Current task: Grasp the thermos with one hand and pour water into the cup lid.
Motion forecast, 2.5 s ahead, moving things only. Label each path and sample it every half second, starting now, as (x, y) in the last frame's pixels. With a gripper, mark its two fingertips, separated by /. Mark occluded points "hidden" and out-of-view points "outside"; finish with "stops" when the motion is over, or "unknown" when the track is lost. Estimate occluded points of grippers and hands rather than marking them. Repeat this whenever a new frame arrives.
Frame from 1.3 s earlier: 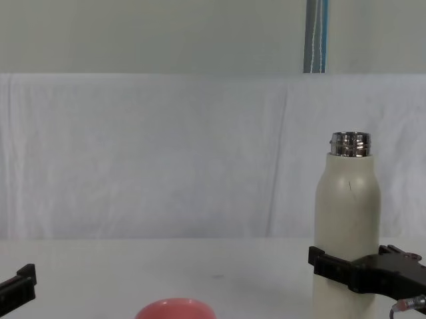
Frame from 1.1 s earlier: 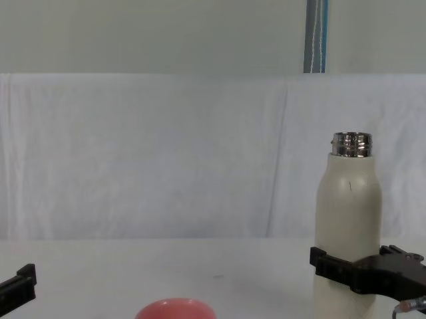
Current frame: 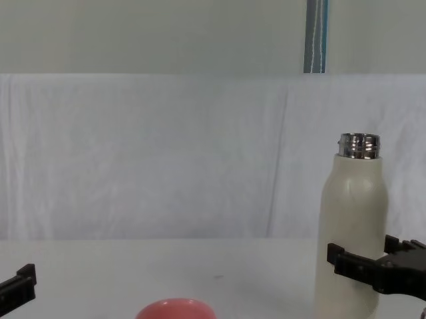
right gripper: (331, 253)/(389, 243) (342, 266)/(397, 255) (345, 268)/(403, 257) (339, 271)/(400, 258) (325, 278)/(387, 264) (319, 283)/(381, 268)

